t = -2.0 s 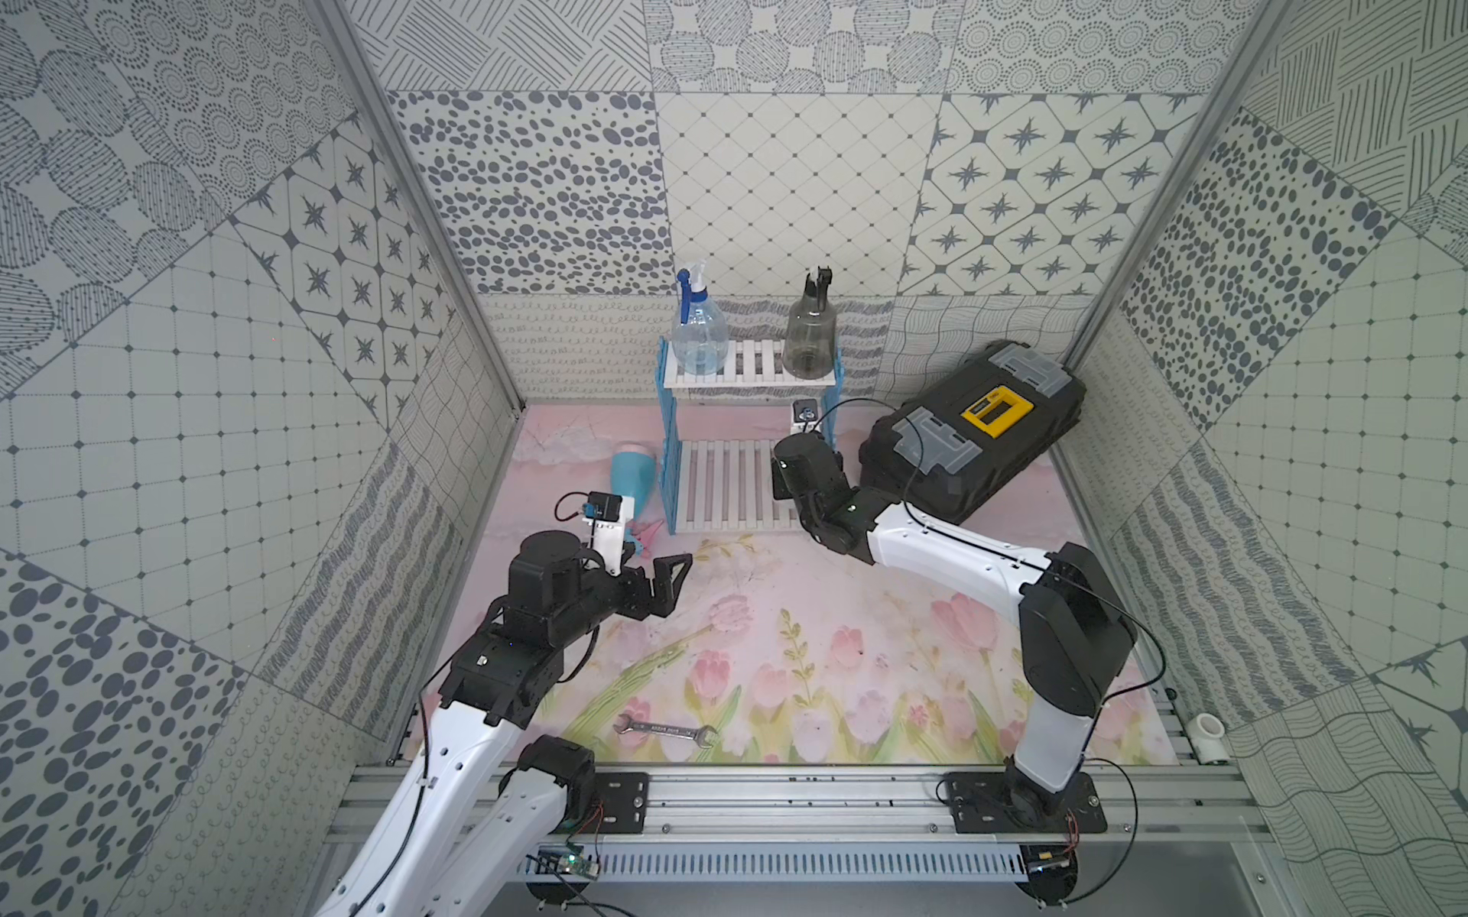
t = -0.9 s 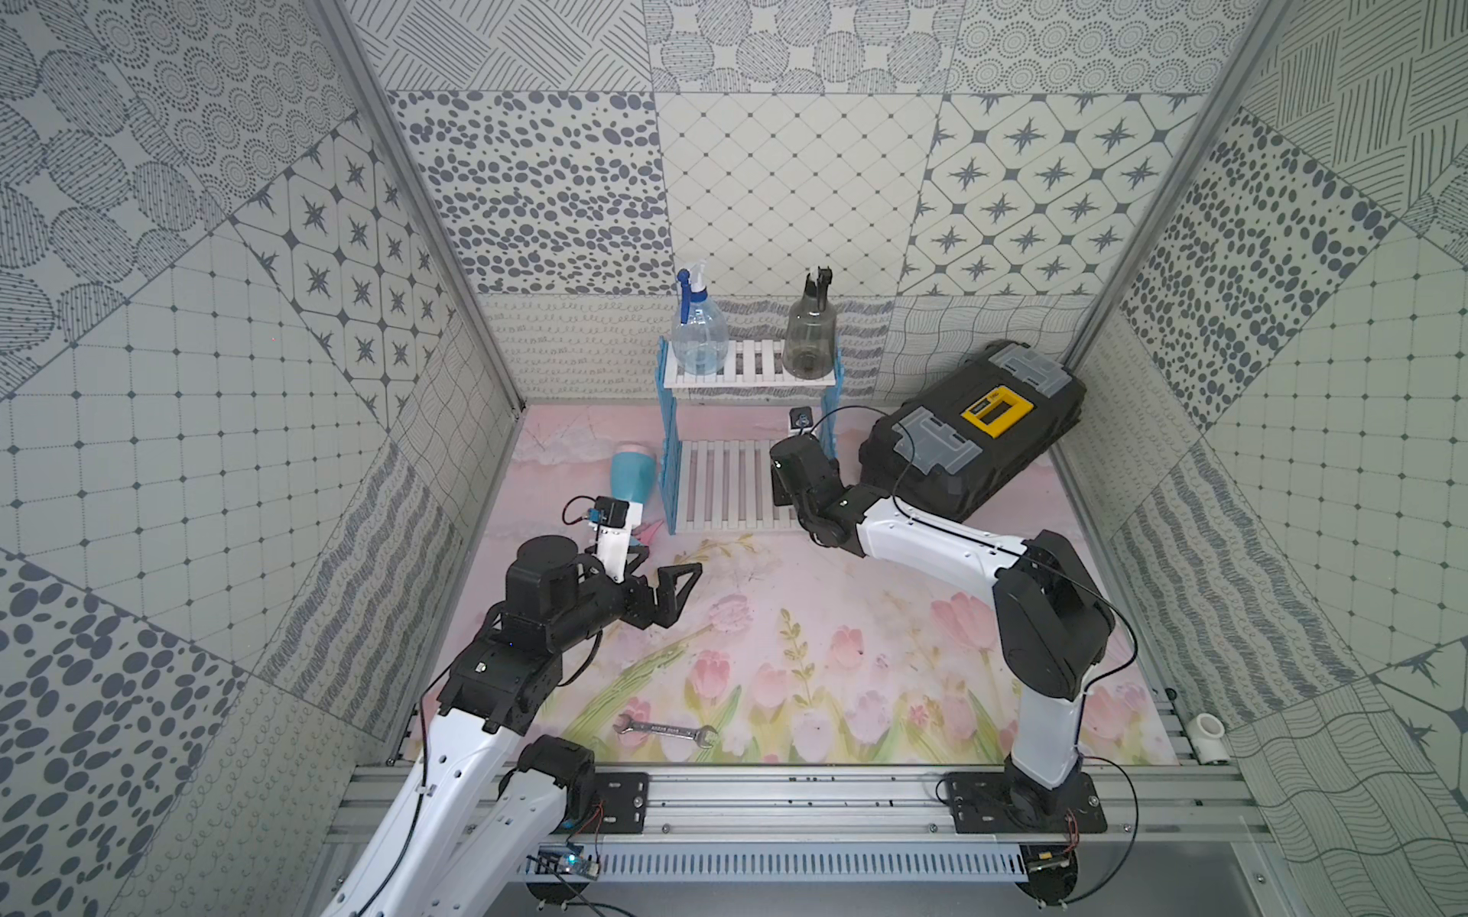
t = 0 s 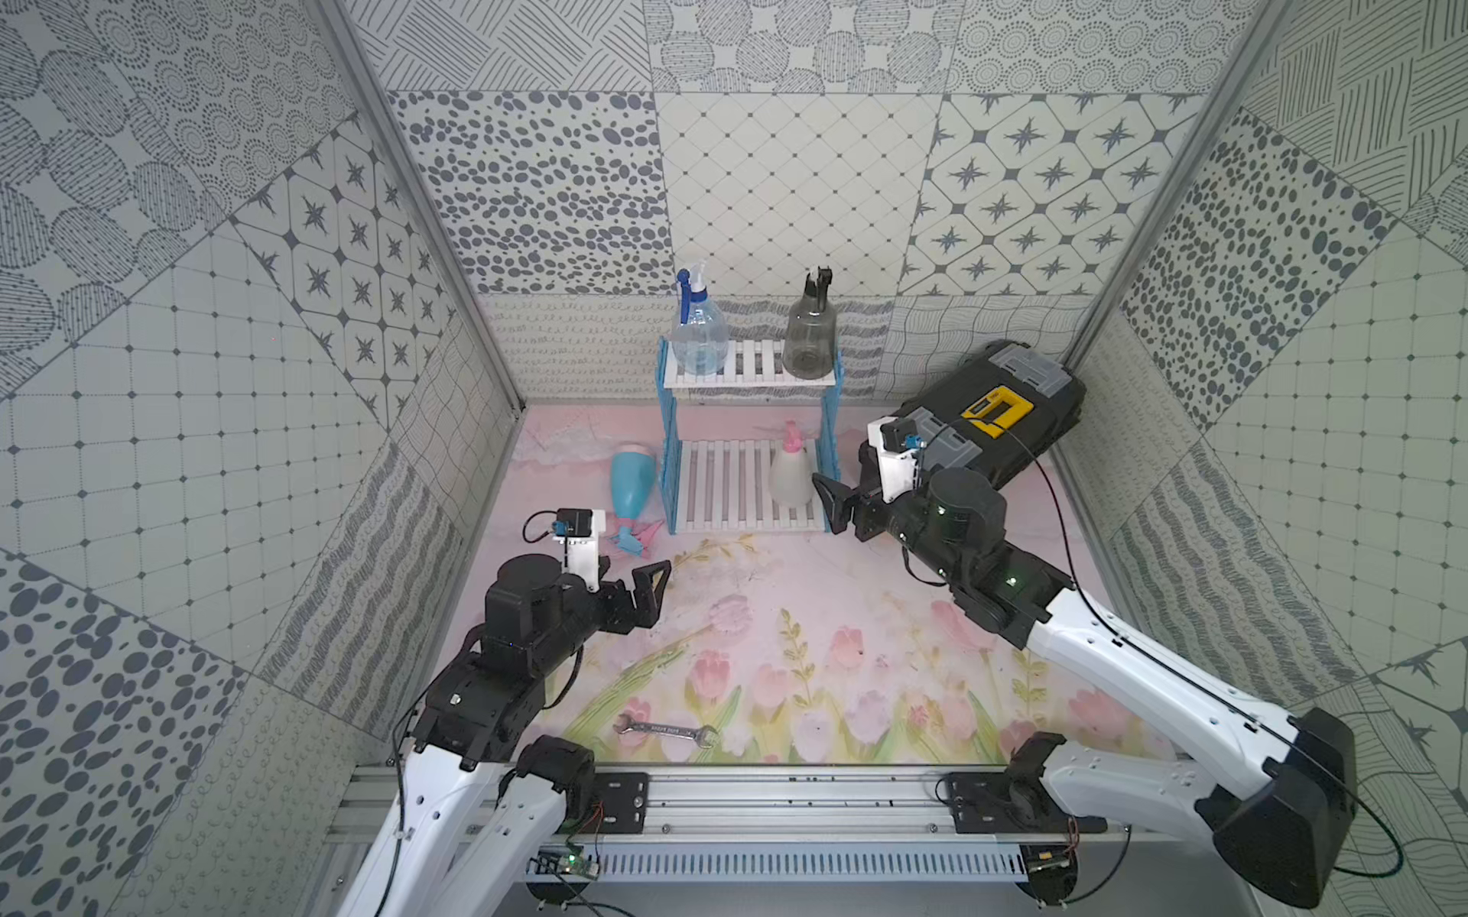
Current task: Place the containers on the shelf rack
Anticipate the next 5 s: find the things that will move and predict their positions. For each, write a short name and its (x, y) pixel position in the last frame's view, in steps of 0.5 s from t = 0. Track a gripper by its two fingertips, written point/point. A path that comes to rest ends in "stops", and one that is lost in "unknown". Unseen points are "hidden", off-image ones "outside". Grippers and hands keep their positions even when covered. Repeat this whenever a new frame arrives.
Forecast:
teal spray bottle with pink trigger: (631, 493) (631, 493) (631, 493) (631, 495) (631, 497) (597, 533) (618, 578) (664, 626) (680, 640) (691, 640) (702, 642)
robot's left gripper: (609, 560)/(667, 564) (571, 536)/(629, 521) (596, 499)/(645, 484) (612, 492)/(656, 477) (620, 493)/(651, 481) (571, 532)/(601, 510) (609, 569)/(634, 545) (666, 631)/(690, 607) (681, 646)/(705, 621) (691, 649)/(717, 626) (702, 654)/(729, 633)
robot's right gripper: (813, 477)/(867, 453) (794, 538)/(834, 502) (786, 541)/(824, 506) (780, 545)/(817, 512) (778, 545)/(815, 513) (772, 536)/(808, 502) (776, 535)/(808, 485) (718, 657)/(729, 577) (713, 712)/(696, 651) (715, 697)/(698, 666) (710, 692)/(700, 674)

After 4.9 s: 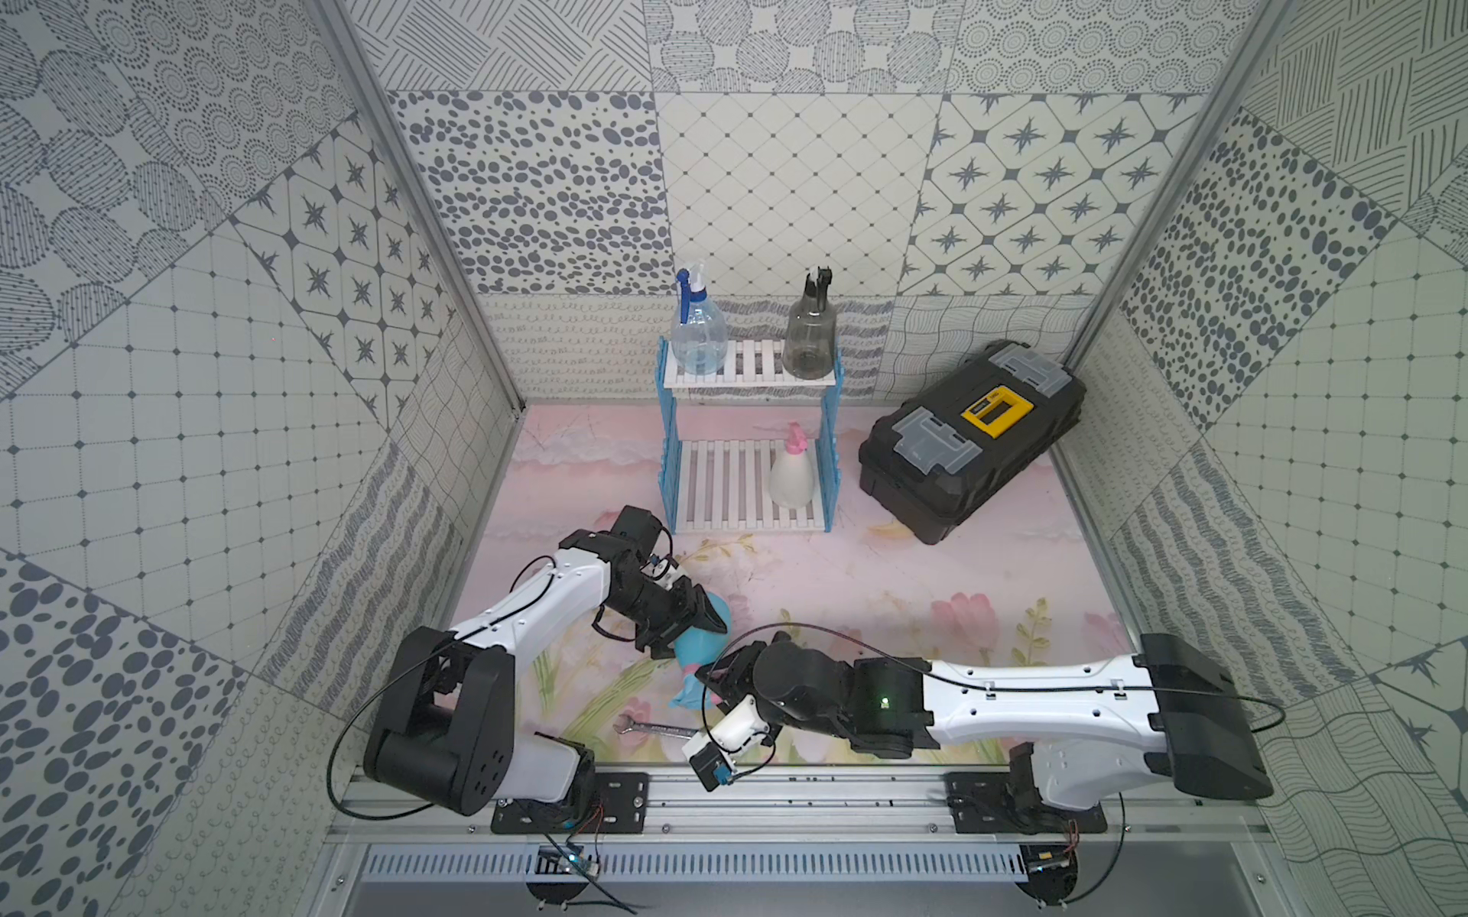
teal spray bottle with pink trigger: (700, 642) (707, 644) (715, 638) (745, 601) (768, 566) (720, 523) (709, 481) stops
robot's left gripper: (698, 654)/(726, 632) (705, 656)/(733, 633) (703, 656)/(746, 619) (697, 626)/(742, 600) (654, 588)/(705, 585) (614, 563)/(672, 572) (612, 551)/(671, 567) stops
robot's right gripper: (711, 693)/(699, 671) (712, 690)/(707, 681) (715, 686)/(710, 676) (741, 645)/(738, 635) (767, 589)/(771, 577) (733, 514)/(742, 505) (711, 456)/(721, 452) (702, 456)/(711, 452) (702, 443)/(712, 441) (702, 445)/(711, 443) (688, 451)/(718, 445)

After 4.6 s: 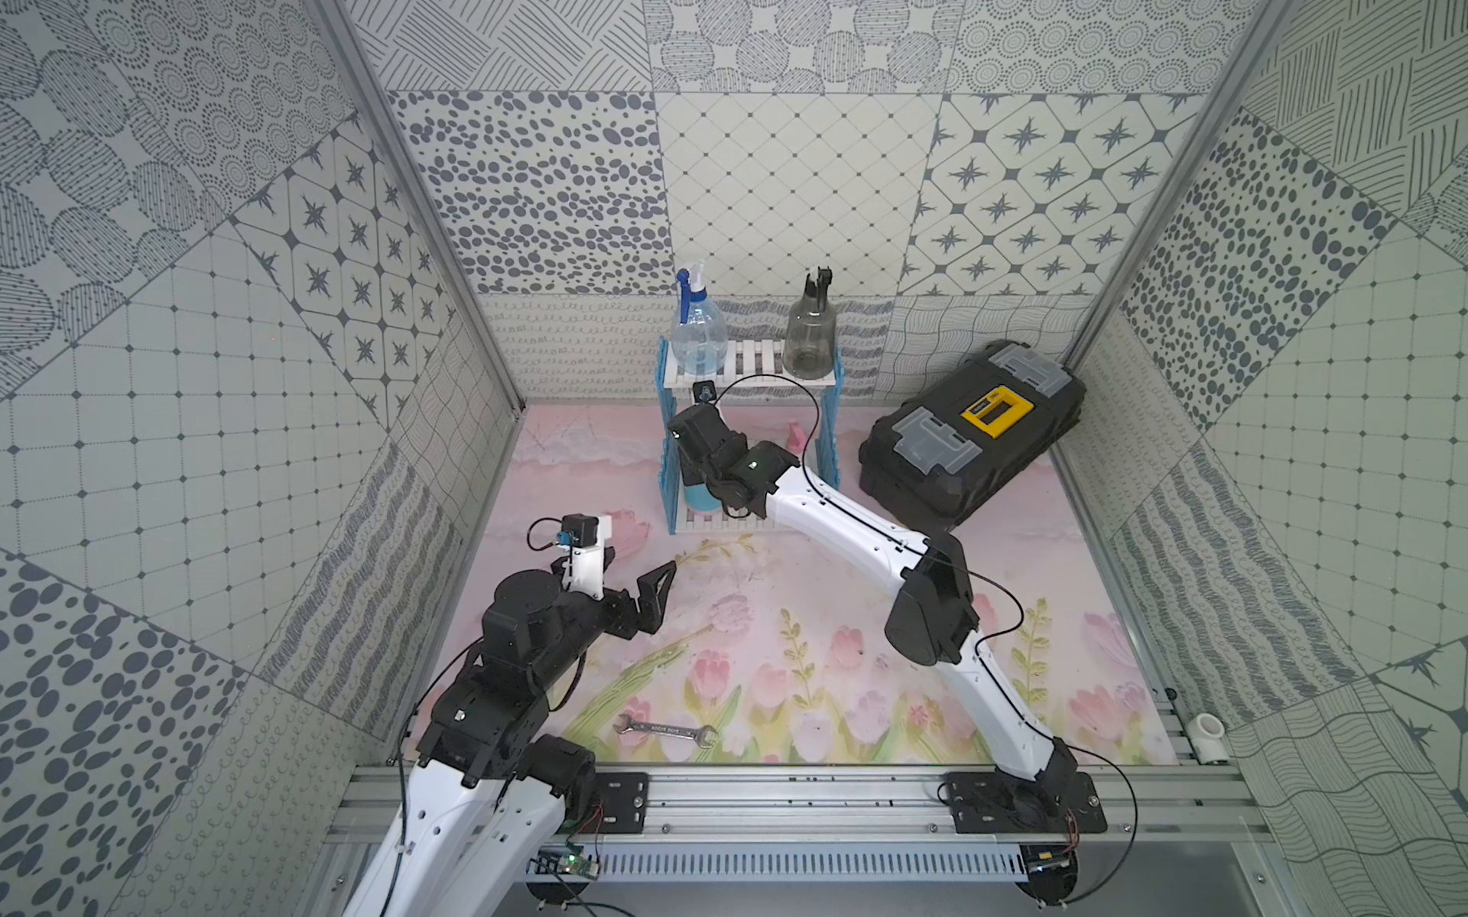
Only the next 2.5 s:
robot's left gripper: (614, 550)/(672, 564) (614, 550)/(673, 564) (613, 550)/(672, 563) (598, 548)/(660, 556) (586, 568)/(645, 560) (594, 553)/(648, 549)
robot's right gripper: (704, 443)/(713, 441) (679, 458)/(723, 449) (675, 465)/(730, 446) (808, 485)/(870, 468) (976, 525)/(1033, 542) (945, 535)/(997, 539)

